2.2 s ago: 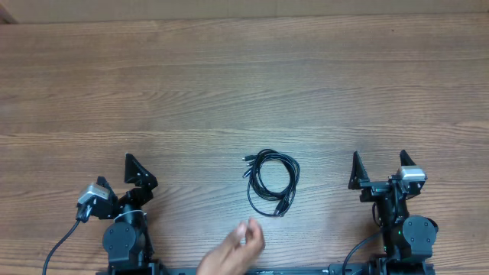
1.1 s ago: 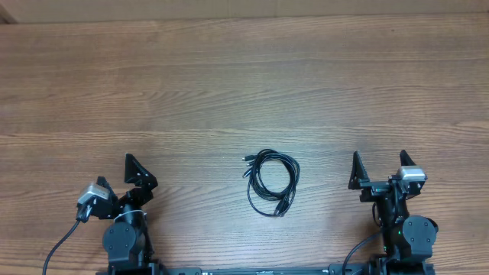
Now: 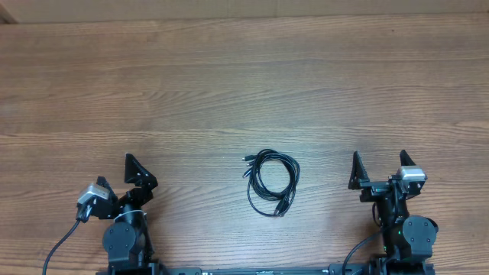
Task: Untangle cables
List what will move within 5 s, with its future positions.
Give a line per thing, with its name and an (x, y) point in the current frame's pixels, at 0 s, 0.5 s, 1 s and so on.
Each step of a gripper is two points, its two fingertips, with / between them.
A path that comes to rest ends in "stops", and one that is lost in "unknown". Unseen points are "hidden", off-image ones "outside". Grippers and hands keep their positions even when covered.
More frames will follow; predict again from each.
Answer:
robot's left gripper: (102, 177)/(128, 155) (102, 177)/(128, 155) (102, 177)/(128, 155) (102, 177)/(128, 155) (100, 175)/(124, 154) (94, 154)/(130, 148) (78, 121)/(117, 109) (76, 108)/(128, 97) (105, 107)/(161, 120) (136, 122)/(185, 144) (146, 128)/(192, 152)
robot's right gripper: (357, 153)/(399, 151) (357, 153)/(399, 151) (357, 153)/(399, 151) (357, 153)/(399, 151) (364, 151)/(407, 152) (371, 150)/(414, 154) (384, 144)/(434, 141) (422, 130)/(483, 133) (404, 140)/(463, 142) (381, 153)/(432, 144) (378, 154)/(428, 145)

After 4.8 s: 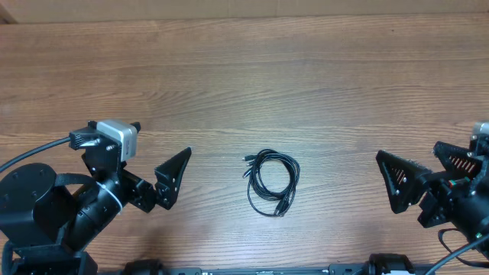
black cable bundle: (273, 180) (273, 180) (273, 180) (273, 180) (273, 180) (273, 180) (273, 180) (271, 180) (282, 148) (278, 149) (278, 130)
robot's left gripper: (141, 126)/(188, 148) (135, 129)/(180, 136) (185, 119)/(219, 122) (223, 142)/(258, 158) (240, 149)/(269, 160) (247, 154)/(270, 164) (248, 154)/(268, 163) (256, 165)/(256, 165) (265, 131)/(265, 131) (259, 126)/(260, 126) (259, 109)/(259, 109)
robot's right gripper: (380, 153)/(430, 145) (386, 144)/(436, 143) (353, 111)/(395, 123) (341, 100)/(381, 107) (352, 105)/(396, 108) (352, 115)/(395, 114) (349, 114)/(389, 108) (350, 115)/(390, 108) (353, 113)/(397, 109) (327, 108)/(360, 95) (286, 108)/(296, 98)

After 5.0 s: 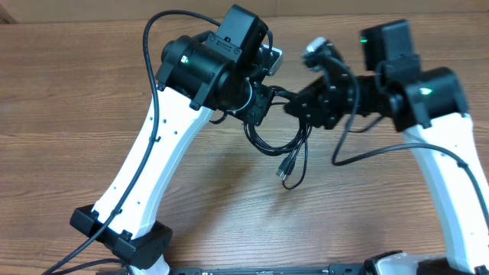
black cable bundle: (278, 130) (259, 117) (251, 109) (250, 104) (254, 104) (252, 107) (254, 106) (258, 110) (261, 115) (266, 115) (250, 116)
robot's left gripper: (259, 109)/(259, 109) (230, 95)/(231, 95) (228, 95)/(228, 95) (229, 88)/(229, 88) (223, 92)/(224, 92) (219, 92)/(219, 92) (221, 93)/(221, 93) (237, 98)/(237, 98) (236, 103)/(237, 103) (246, 103)/(246, 103) (239, 97)/(239, 97)
robot's right gripper: (286, 108)/(296, 98) (269, 114)/(286, 95) (272, 103)/(283, 93) (273, 96)/(273, 96) (304, 83)/(304, 83) (298, 85)/(329, 70) (268, 100)/(279, 80) (253, 104)/(261, 85) (257, 89)/(276, 58) (264, 84)/(267, 78) (270, 82)/(270, 82)

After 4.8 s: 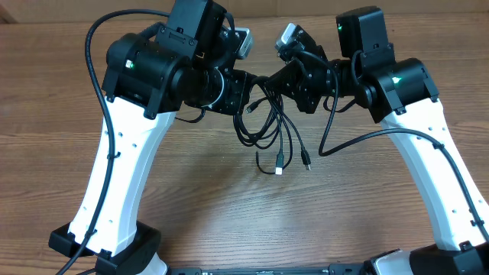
black cable bundle: (265, 121) (227, 109) (233, 95) (248, 94) (255, 91) (272, 82) (308, 71) (302, 71) (285, 79) (279, 82) (273, 81)
robot's left gripper: (246, 99)/(247, 99) (196, 87)/(198, 87) (200, 78)/(200, 78) (253, 78)/(253, 78) (248, 81)/(248, 82) (217, 69)/(217, 69) (152, 52)/(153, 52) (192, 55)/(208, 54) (246, 67)/(261, 71) (226, 39)/(248, 46) (240, 45)/(261, 57)
robot's right gripper: (267, 84)/(267, 84) (307, 66)/(307, 66) (303, 89)/(331, 65) (269, 107)/(292, 79) (272, 85)/(287, 69) (297, 71)/(297, 71) (371, 59)/(371, 59) (345, 59)/(345, 59) (311, 73)/(311, 73) (322, 69)/(322, 69) (307, 67)/(307, 67)

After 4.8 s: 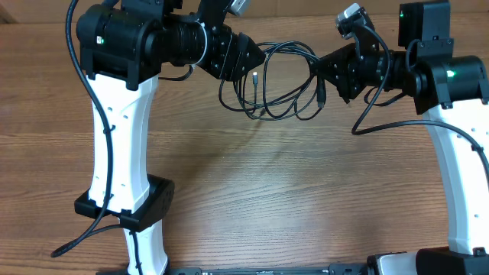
black cable bundle: (275, 81) (270, 82) (265, 83) (259, 84) (250, 81) (249, 73) (257, 60) (241, 65) (215, 60) (212, 61) (242, 70)
robot's left gripper: (241, 46)/(263, 57) (251, 57)/(254, 58) (260, 62)/(260, 62) (245, 57)/(245, 57) (238, 54)/(239, 54) (249, 38)/(250, 38) (245, 28)/(245, 28) (225, 31)/(225, 31) (201, 30)/(201, 29) (174, 29)/(174, 29) (229, 36)/(229, 36)
robot's right gripper: (313, 66)/(313, 66) (303, 67)/(303, 67) (301, 66)/(302, 66) (313, 75)/(346, 55) (300, 68)/(328, 53) (283, 79)/(307, 65) (267, 89)/(286, 76) (240, 103)/(251, 92) (268, 83)/(268, 83) (285, 75)/(307, 64) (252, 85)/(268, 68)

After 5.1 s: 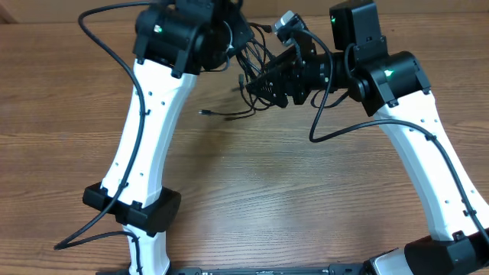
black cable bundle: (249, 72) (253, 69) (257, 66) (261, 77) (263, 82) (281, 78) (307, 66) (291, 75) (277, 83) (273, 79) (263, 71)
robot's left gripper: (235, 38)/(235, 38) (215, 29)/(215, 28) (214, 16)/(214, 16) (256, 56)/(256, 56) (274, 53)/(274, 53) (262, 48)/(262, 49) (223, 34)/(227, 35) (247, 43)/(260, 54) (266, 56)/(266, 56) (271, 50)/(271, 51) (232, 21)/(232, 21)
robot's right gripper: (249, 87)/(262, 72) (269, 76)/(269, 76) (291, 73)/(321, 60) (285, 56)/(308, 50) (273, 62)/(275, 61) (279, 65)/(279, 65) (344, 55)/(344, 55) (302, 65)/(302, 65) (295, 66)/(295, 66) (297, 72)/(324, 63) (292, 70)/(318, 61)

